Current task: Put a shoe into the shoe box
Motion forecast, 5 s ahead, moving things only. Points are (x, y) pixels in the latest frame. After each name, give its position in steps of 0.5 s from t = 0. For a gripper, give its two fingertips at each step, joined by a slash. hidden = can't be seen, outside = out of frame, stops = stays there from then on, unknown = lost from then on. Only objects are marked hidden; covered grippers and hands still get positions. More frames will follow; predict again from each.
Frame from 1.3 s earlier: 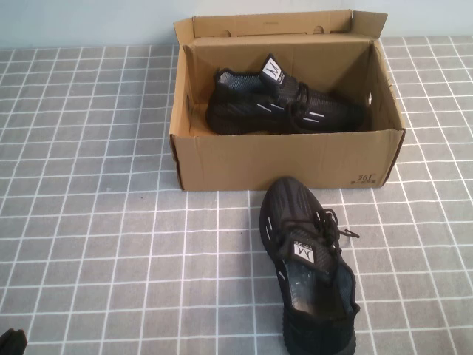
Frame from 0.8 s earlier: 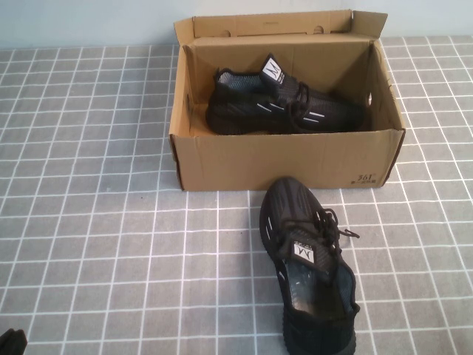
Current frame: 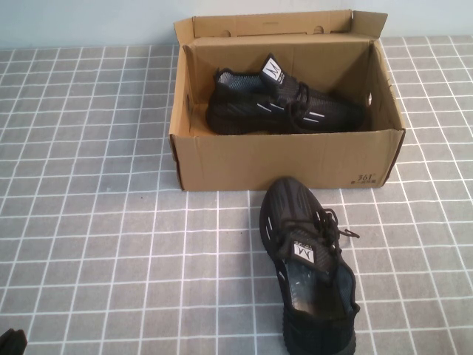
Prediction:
robot's right gripper: outside outside outside outside outside (461, 263)/(461, 263) (359, 246)/(359, 246) (314, 290)/(317, 279) (287, 287)/(300, 244) (294, 273)/(303, 229) (301, 257)/(313, 215)

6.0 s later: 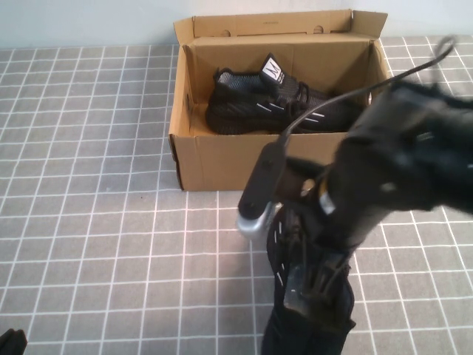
black sneaker: (309, 281) (335, 274) (362, 266) (367, 251) (364, 237) (362, 232) (358, 250) (355, 258) (359, 248) (352, 247) (350, 240)
robot's left gripper: (16, 339)/(17, 339) (16, 339)/(17, 339) (15, 320)/(15, 320) outside (93, 238)/(93, 238) (215, 133)/(215, 133) (232, 106)/(233, 109) (281, 127)/(286, 175) (319, 164)/(317, 219) (331, 188)/(326, 241) (336, 219)/(334, 229)
robot's right gripper: (312, 247)/(312, 246) (367, 205)/(367, 204) (376, 207)/(376, 206) (363, 197)/(364, 196) (370, 161)/(371, 160) (371, 154)/(372, 153) (357, 179)/(358, 178) (346, 193)/(346, 192) (351, 185)/(351, 183) (340, 198)/(340, 197) (343, 205)/(343, 203)

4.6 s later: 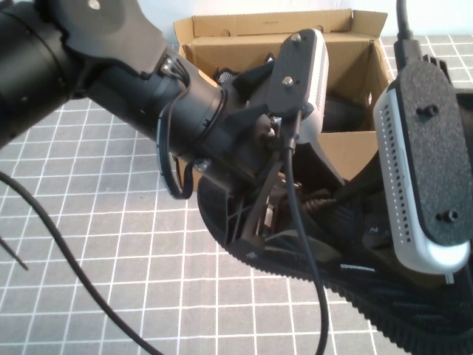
black sneaker: (350, 248) (350, 239) (337, 200) (320, 154) (303, 108) (300, 100) (301, 101) (300, 105) (296, 112) (293, 118) (290, 124)
robot's left gripper: (333, 192)/(328, 244) (336, 220)/(335, 225) (325, 171)/(326, 173) (315, 85)/(316, 87) (296, 77)/(296, 79) (299, 88)/(299, 89) (302, 78)/(302, 80) (301, 89)/(301, 91) (295, 96)/(295, 97) (297, 114)/(297, 115) (296, 123)/(296, 125)
robot's right gripper: (342, 202)/(342, 201) (343, 204)/(343, 202) (407, 191)/(418, 155) outside outside outside outside outside outside stops

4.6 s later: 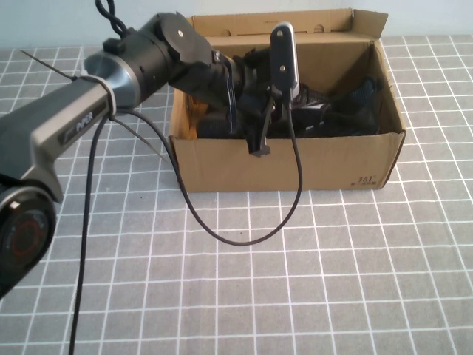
black sneaker: (292, 120) (289, 125) (286, 129) stops
robot's left gripper: (297, 119)/(297, 121) (295, 125)/(295, 127) (294, 97)/(296, 125) (296, 23)/(300, 28) outside outside (16, 252)/(16, 252) (66, 309)/(66, 309) (68, 311)/(68, 311) (68, 311)/(68, 311) (58, 307)/(58, 307)

